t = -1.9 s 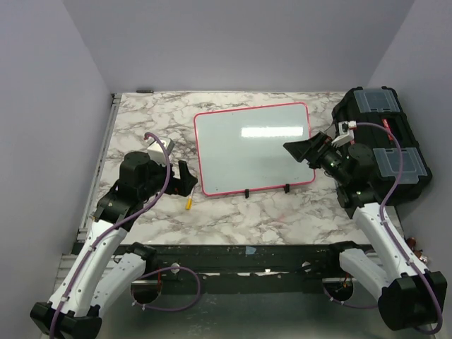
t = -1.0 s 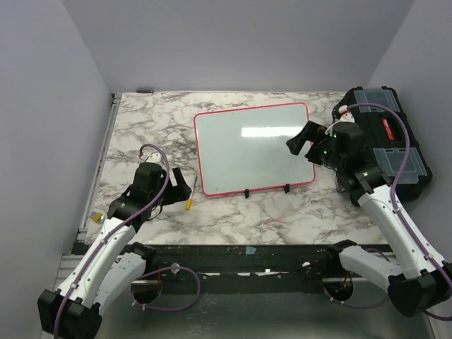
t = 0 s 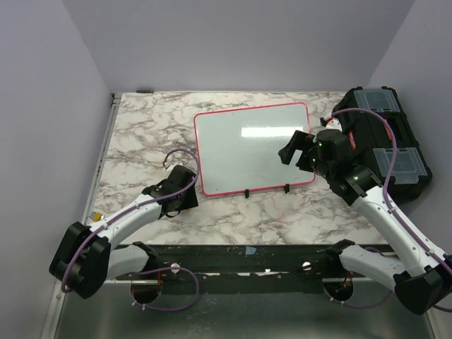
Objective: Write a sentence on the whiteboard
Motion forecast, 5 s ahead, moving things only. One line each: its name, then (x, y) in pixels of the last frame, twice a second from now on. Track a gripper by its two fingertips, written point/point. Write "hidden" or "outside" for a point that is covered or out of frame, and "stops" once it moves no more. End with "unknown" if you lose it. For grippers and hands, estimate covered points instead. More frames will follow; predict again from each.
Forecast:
white marker pen: hidden hidden hidden hidden hidden hidden (222, 165) (235, 171) (243, 177) hidden hidden
robot's left gripper: (181, 204)/(194, 201) (184, 205)/(191, 203) (187, 204)/(188, 204) (189, 199)/(190, 199) (185, 196)/(187, 196) (195, 191)/(196, 192) (210, 179)/(211, 180) (225, 183)/(225, 184) (227, 188)/(228, 189) (228, 191)/(229, 192) (229, 192)/(229, 194)
robot's right gripper: (280, 152)/(304, 157) (280, 154)/(304, 159) (279, 156)/(303, 159) (269, 160)/(290, 160) (261, 162)/(280, 160) (253, 168)/(267, 162) (250, 171)/(261, 166) (246, 166)/(255, 162) (244, 171)/(253, 168) (236, 183)/(244, 180) (237, 187)/(241, 185)

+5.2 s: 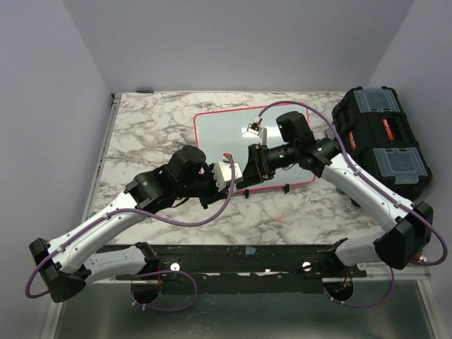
robot's left gripper: (229, 193)/(229, 195) (228, 194)/(228, 195) (228, 194)/(228, 195) (227, 195)/(227, 196) (226, 194)/(226, 195) (225, 193)/(226, 194) (225, 193)/(225, 194) (218, 182)/(224, 198) (223, 188)/(227, 199) (227, 195)/(228, 198) (225, 194)/(227, 197)

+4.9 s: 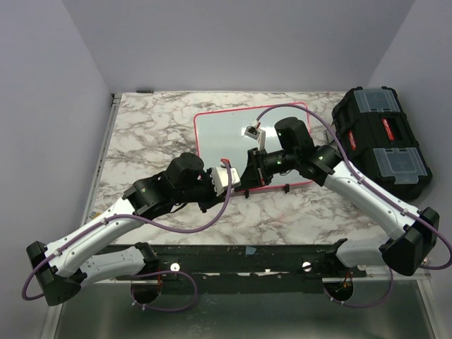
white marker pen: hidden hidden hidden (252, 189) (256, 187) (264, 188) (267, 183) stops
robot's left gripper: (226, 194)/(227, 197) (227, 194)/(228, 197) (230, 193)/(231, 196) (233, 191)/(234, 194) (233, 190)/(234, 193) (220, 189)/(221, 192) (210, 180)/(212, 182) (173, 191)/(176, 191) (165, 197)/(168, 196) (167, 196)/(170, 195) (158, 198)/(172, 189)
robot's right gripper: (235, 190)/(236, 189) (237, 190)/(238, 189) (241, 190)/(242, 189) (246, 188)/(246, 188) (255, 186)/(255, 185) (265, 187)/(266, 186) (268, 182)/(269, 182) stops

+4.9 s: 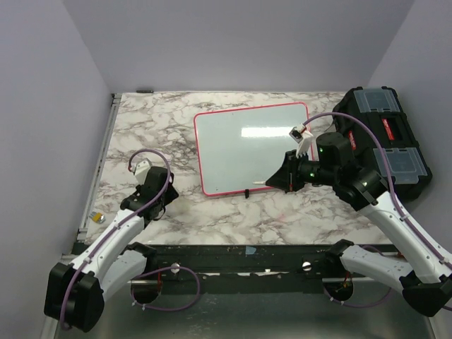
white marker pen: (268, 183) (269, 184) (268, 184) (266, 184) (267, 182) (270, 183) (274, 187) (278, 192) stops
robot's left gripper: (161, 197)/(172, 191) (150, 197)/(172, 185) (153, 185)/(176, 178) (157, 156)/(184, 158) (166, 129)/(193, 134) (180, 103)/(206, 110) (204, 83)/(226, 94) (221, 88)/(239, 98) (234, 100)/(247, 106) (242, 107)/(250, 112) (243, 112)/(248, 115)
robot's right gripper: (267, 182)/(268, 182) (268, 184)/(269, 183) (266, 184)/(267, 184) (264, 183)/(265, 183) (265, 182)/(266, 181) (267, 183)/(268, 183) (274, 188)/(275, 188) (277, 192)/(279, 192) stops

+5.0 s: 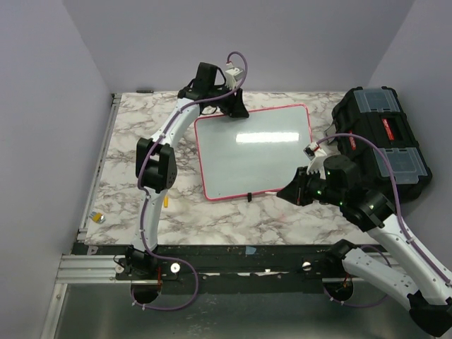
red-framed whiteboard: (256, 152) (265, 166) (270, 173) stops
white marker pen: (280, 194) (280, 194) (280, 194) (279, 193) (276, 192) (275, 192) (271, 186) (269, 174) hidden hidden hidden
robot's left gripper: (243, 112)/(248, 115) (253, 132)/(257, 136) (258, 142)/(265, 149) (248, 135)/(256, 142) (238, 142)/(243, 146) (240, 144)/(242, 145) stops
robot's right gripper: (278, 194)/(280, 193) (279, 193)/(280, 193) (278, 194)/(280, 193) (277, 193)/(279, 192) (275, 191)/(276, 191) (273, 191)/(274, 191) (269, 189)/(270, 189) (274, 165)/(275, 165) (248, 173)/(249, 173) (239, 176)/(241, 175) (232, 175)/(234, 174)

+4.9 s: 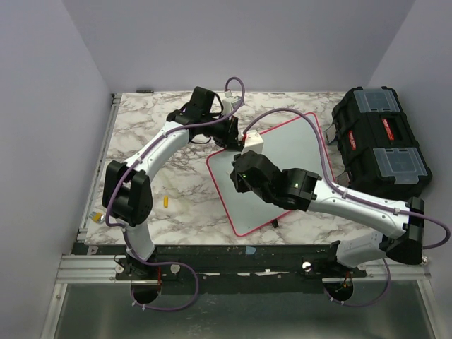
robot's right gripper: (232, 175)/(234, 174) (227, 168)/(229, 168) (224, 168)/(226, 167) (225, 170)/(227, 170) (231, 177)/(233, 176) (234, 180)/(236, 179) (235, 173)/(237, 172) (239, 166)/(241, 166) (238, 165)/(240, 164) (238, 164)/(240, 163) (236, 168)/(238, 168)

